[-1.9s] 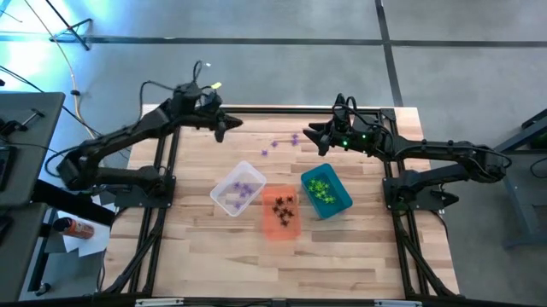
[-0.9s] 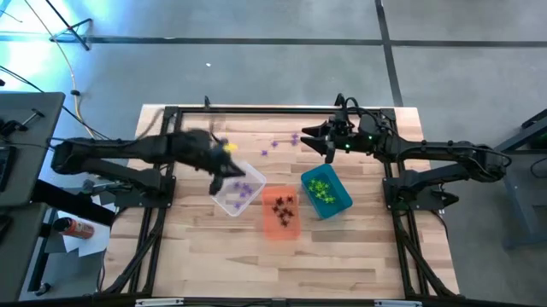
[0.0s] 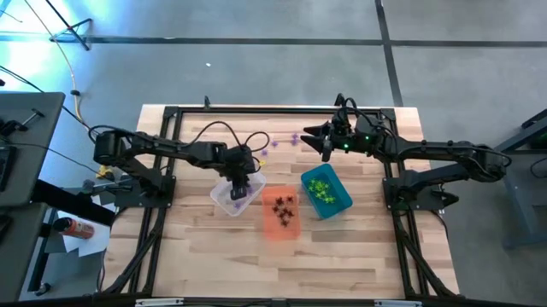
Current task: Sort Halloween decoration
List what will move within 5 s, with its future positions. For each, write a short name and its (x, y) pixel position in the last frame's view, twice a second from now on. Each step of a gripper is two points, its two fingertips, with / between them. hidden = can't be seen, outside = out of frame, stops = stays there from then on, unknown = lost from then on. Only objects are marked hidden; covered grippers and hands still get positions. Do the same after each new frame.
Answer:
purple toy spider: (294, 142) (294, 142) hidden hidden hidden (315, 155) (318, 144) (299, 150) (281, 162) (262, 173) (249, 183)
robot's left gripper: (248, 182)/(249, 186) (247, 129)/(250, 138) (247, 128)/(250, 137) (245, 130)/(249, 139) (240, 132)/(244, 141) (243, 126)/(247, 135) (258, 129)/(258, 137) (260, 142)/(259, 151) (260, 141)/(259, 150) (248, 122)/(245, 132) (246, 120)/(243, 131)
robot's right gripper: (301, 137)/(304, 130) (299, 138)/(307, 132) (292, 140)/(301, 136) (292, 143)/(302, 140) (300, 147)/(301, 146) (321, 160)/(321, 160) (318, 143)/(318, 143) (298, 154)/(298, 154) (294, 157)/(294, 157) (253, 171)/(253, 171) (247, 185)/(248, 181)

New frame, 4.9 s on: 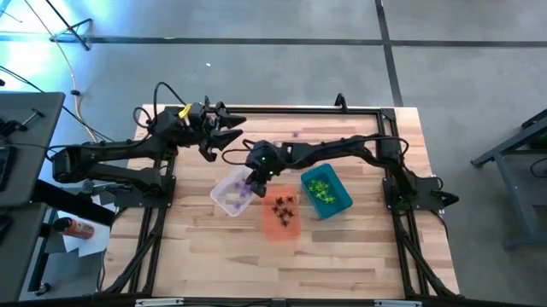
purple toy spider: (274, 144) hidden (274, 144) (274, 144) (274, 144) (274, 144) hidden hidden hidden (262, 163) (260, 159)
robot's left gripper: (246, 120)/(243, 130) (244, 117)/(241, 128) (253, 120)/(256, 127) (261, 140)/(266, 144) (261, 149)/(265, 153) (265, 143)/(265, 144) (267, 140)/(271, 144) (266, 140)/(271, 145) (258, 146)/(258, 146) (260, 166)/(260, 166) (258, 162)/(258, 162)
robot's right gripper: (247, 183)/(247, 181) (255, 182)/(256, 172) (290, 154)/(295, 145) (307, 155)/(312, 149) (307, 153)/(313, 147) (306, 151)/(312, 146) (305, 151)/(311, 145) (305, 149)/(312, 144) (306, 148)/(313, 143) (303, 148)/(309, 143) (294, 156)/(293, 148)

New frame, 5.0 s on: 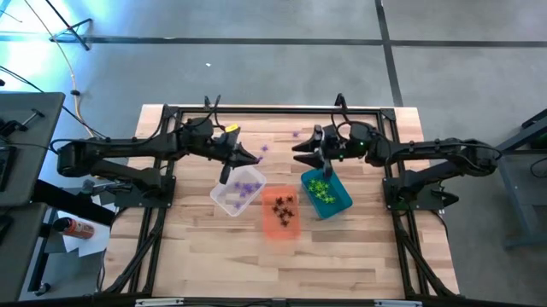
purple toy spider: (260, 159) (256, 170) hidden hidden hidden hidden hidden (239, 194) stops
purple toy spider: (296, 134) (296, 134) (296, 134) (296, 134) (296, 134) hidden hidden hidden hidden hidden (306, 142)
robot's left gripper: (258, 162)/(258, 162) (255, 172)/(255, 172) (235, 196)/(235, 196) (235, 194)/(235, 194) (232, 191)/(232, 195) (247, 139)/(249, 148) (247, 125)/(251, 131) (249, 124)/(254, 129) (249, 125)/(254, 130) (244, 123)/(248, 129) (247, 113)/(251, 120)
robot's right gripper: (294, 156)/(293, 148) (294, 156)/(293, 151) (294, 155)/(294, 155) (295, 156)/(295, 155) (295, 156)/(295, 156) (295, 136)/(295, 136) (298, 128)/(300, 126) (296, 130)/(302, 129) (294, 136)/(300, 134) (300, 133)/(300, 133) (306, 144)/(306, 144)

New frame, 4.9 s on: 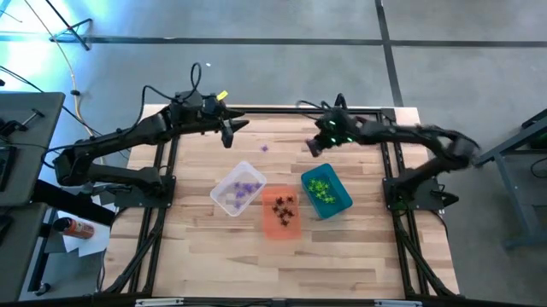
purple toy spider: (308, 142) (302, 145) (294, 146) (277, 174) (245, 178) hidden hidden hidden (244, 182) stops
robot's left gripper: (244, 114)/(248, 121) (268, 133)/(268, 140) (273, 144)/(271, 152) (252, 130)/(252, 137) (232, 121)/(231, 129) (230, 122)/(229, 130) (230, 122)/(229, 130) (230, 122)/(229, 130) (232, 120)/(231, 128) (260, 134)/(261, 142) (260, 136)/(266, 140)
robot's right gripper: (308, 143)/(308, 143) (301, 147)/(301, 147) (295, 147)/(295, 147) (281, 181)/(281, 181) (247, 176)/(247, 176) (242, 175)/(242, 175) (244, 181)/(246, 179) (238, 181)/(242, 172) (286, 169)/(289, 159) (302, 163)/(304, 155) (302, 151)/(306, 144)

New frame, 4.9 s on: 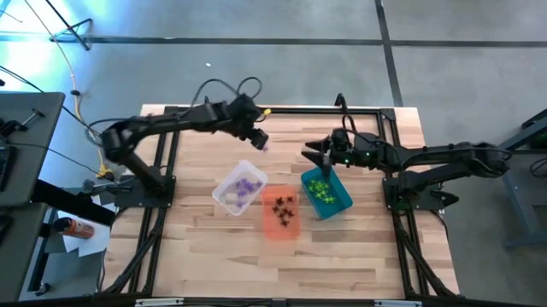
purple toy spider: (265, 148) hidden hidden hidden (266, 145) (256, 160) (246, 175) (237, 189) hidden hidden hidden
robot's left gripper: (259, 135)/(265, 139) (259, 146)/(266, 150) (261, 147)/(266, 151) (262, 152)/(262, 153) (263, 145)/(263, 145) (251, 169)/(251, 169) (244, 170)/(244, 170) (233, 189)/(233, 189) (232, 191)/(232, 191) (237, 192)/(237, 192) (237, 186)/(238, 189)

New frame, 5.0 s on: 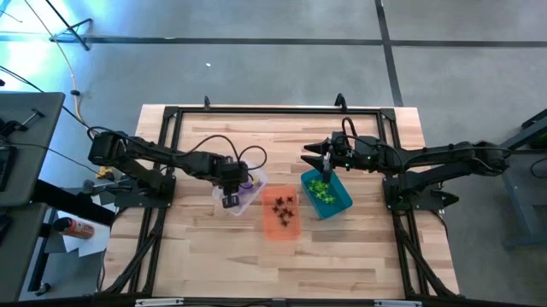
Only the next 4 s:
robot's left gripper: (237, 186)/(238, 189) (248, 156)/(251, 166) (238, 151)/(238, 152) (228, 154)/(228, 154) (220, 161)/(220, 161) (222, 166)/(222, 166) (225, 172)/(225, 172) stops
robot's right gripper: (301, 157)/(304, 148) (319, 130)/(320, 119) (319, 148)/(319, 147) (325, 154)/(325, 154) (326, 154)/(326, 154) (335, 166)/(335, 166) (340, 171)/(340, 171) stops

